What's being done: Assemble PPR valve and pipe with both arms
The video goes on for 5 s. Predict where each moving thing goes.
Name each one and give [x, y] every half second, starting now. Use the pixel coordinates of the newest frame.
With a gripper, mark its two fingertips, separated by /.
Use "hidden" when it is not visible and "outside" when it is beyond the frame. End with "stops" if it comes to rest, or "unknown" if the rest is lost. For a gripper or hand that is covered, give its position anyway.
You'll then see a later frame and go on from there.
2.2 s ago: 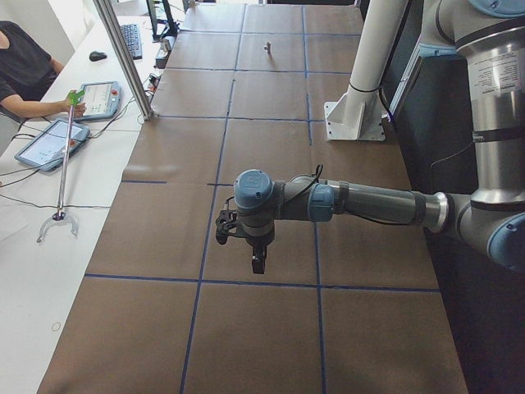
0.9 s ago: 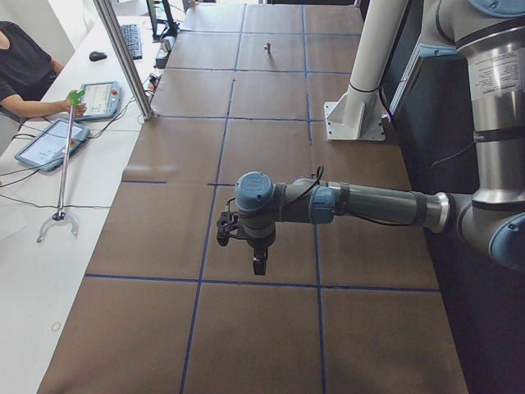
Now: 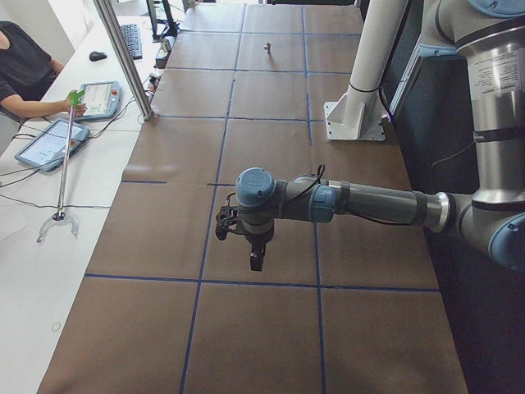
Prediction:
white and brass PPR valve: hidden hidden hidden [249, 216] [249, 215] [249, 214] [249, 200] [249, 174] [252, 147] [258, 119] [259, 110]
robot's left gripper: [259, 266]/[264, 238] [256, 249]/[260, 223] [253, 217]/[256, 195] [250, 217]/[254, 197] [247, 218]/[251, 199] [248, 214]/[250, 205] [247, 207]/[249, 200] [243, 180]/[244, 172] [255, 138]/[256, 132] [258, 114]/[259, 108] [260, 106]/[260, 101]

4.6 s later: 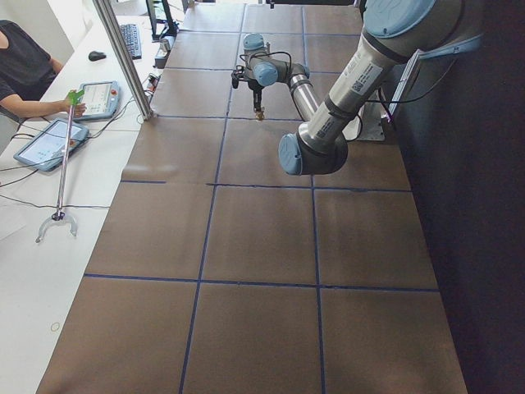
robot's left gripper: [259, 111]/[260, 106] [259, 106]/[260, 101] [260, 107]/[261, 103] [260, 108]/[260, 103] [260, 109]/[260, 104] [260, 110]/[261, 102] [261, 107]/[262, 94] stops
robot's right gripper: [272, 8]/[268, 3] [272, 8]/[268, 2] [272, 8]/[268, 3] [272, 8]/[268, 3] [272, 8]/[268, 3] [272, 8]/[268, 3] [271, 15]/[269, 9] [271, 30]/[269, 23] [272, 41]/[269, 33] [270, 46]/[267, 39] [268, 47]/[266, 42]

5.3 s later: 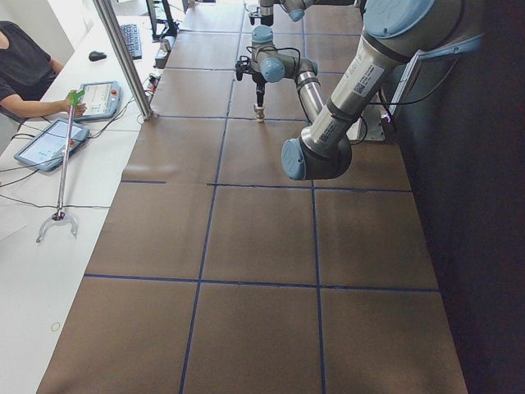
robot's left gripper: [261, 106]/[261, 92] [259, 105]/[259, 90] [260, 110]/[261, 94] [261, 118]/[262, 102] stops
robot's right gripper: [268, 47]/[267, 44] [265, 45]/[265, 43] [259, 54]/[259, 53] [256, 76]/[258, 74] [255, 94]/[257, 91] [257, 97]/[259, 95] stops

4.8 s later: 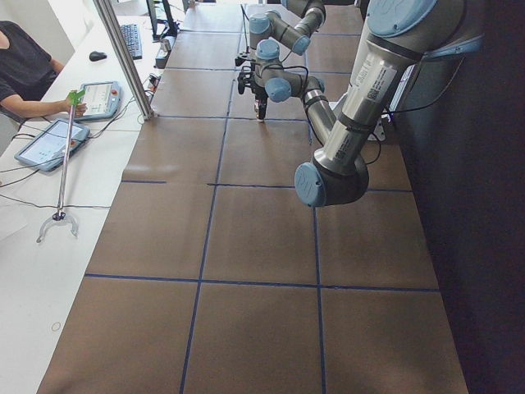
robot's left gripper: [261, 119]/[262, 102] [261, 118]/[262, 101] [264, 125]/[265, 108] [260, 147]/[264, 130] [248, 183]/[257, 166] [237, 227]/[250, 205] [253, 276]/[261, 248] [263, 286]/[268, 256] [263, 291]/[266, 260] [258, 292]/[261, 262] [249, 295]/[254, 265]
robot's right gripper: [258, 98]/[262, 94] [255, 93]/[262, 84] [260, 60]/[267, 54] [262, 35]/[264, 27] [259, 17]/[257, 9] [259, 6]/outside [261, 6]/[258, 0] [261, 6]/[257, 0] [259, 5]/outside stops

